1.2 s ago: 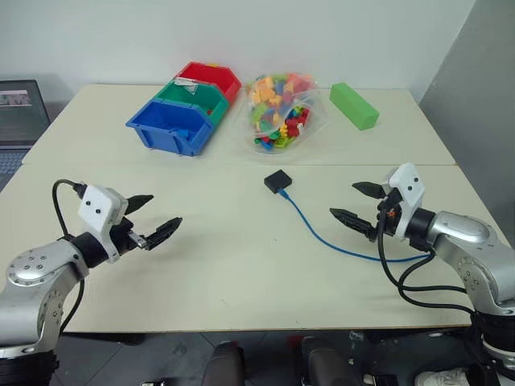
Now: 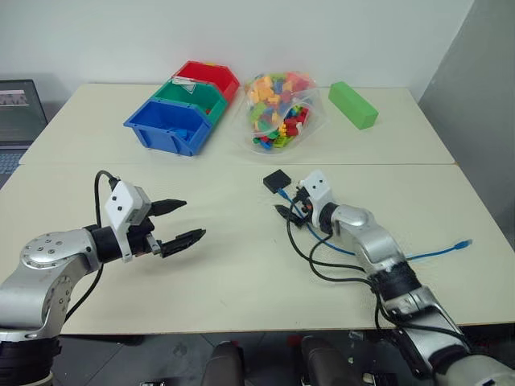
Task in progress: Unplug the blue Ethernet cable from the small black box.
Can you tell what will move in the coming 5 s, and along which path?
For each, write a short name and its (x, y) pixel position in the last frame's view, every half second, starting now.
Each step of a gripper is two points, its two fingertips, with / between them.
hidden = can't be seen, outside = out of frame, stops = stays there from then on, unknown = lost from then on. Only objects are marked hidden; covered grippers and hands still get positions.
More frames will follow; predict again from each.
small black box: (278, 181) (263, 186) (246, 191) (230, 195) (223, 197) (226, 203) (228, 211) (230, 211) (230, 211) stops
blue Ethernet cable: (365, 251) (362, 248) (358, 245) (352, 243) (348, 244) (348, 246) (348, 248) (348, 249) (348, 249) (347, 250) (346, 255)
left gripper: (188, 203)/(206, 231) (195, 203)/(210, 226) (203, 202)/(214, 218) (214, 201)/(222, 212) (225, 203)/(230, 209) (227, 209)/(231, 214) (230, 215)/(233, 220) (232, 215)/(234, 220) stops
right gripper: (295, 189)/(274, 205) (276, 192)/(264, 202) (260, 195)/(257, 204) (246, 197)/(247, 206) (240, 199)/(242, 208) (244, 202)/(246, 220) (251, 206)/(251, 231) (256, 209)/(250, 224) (251, 211)/(246, 222) (250, 214)/(247, 220) (252, 215)/(251, 221)

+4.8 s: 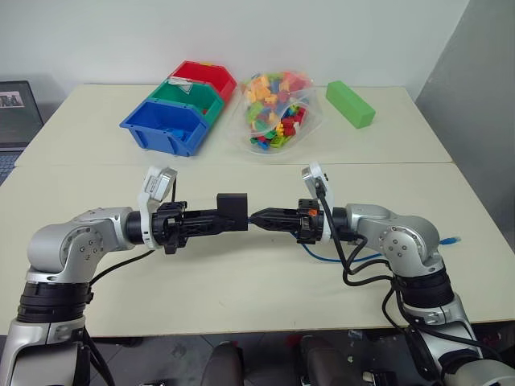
small black box: (233, 212) (234, 214) (236, 216) (237, 217) (239, 217) (240, 216) (240, 217) (223, 207) (219, 201) (164, 166) (156, 187)
blue Ethernet cable: (346, 254) (347, 257) (347, 259) (348, 260) (348, 260) (348, 261) (348, 261) (365, 260) (380, 246) stops
left gripper: (235, 216)/(237, 221) (236, 218)/(238, 223) (238, 220)/(240, 226) (239, 220)/(241, 226) (240, 220)/(242, 227) (240, 220)/(242, 227) (240, 221)/(242, 227) (226, 211)/(228, 216) (222, 205)/(224, 211) (160, 165)/(172, 172) (150, 185)/(164, 190)
right gripper: (250, 216)/(249, 220) (256, 215)/(253, 221) (261, 214)/(258, 222) (259, 212)/(255, 223) (256, 216)/(251, 228) (257, 220)/(253, 228) (257, 222)/(254, 228) (288, 214)/(286, 218) (319, 183)/(314, 186) (284, 175)/(269, 202) (269, 183)/(255, 213)

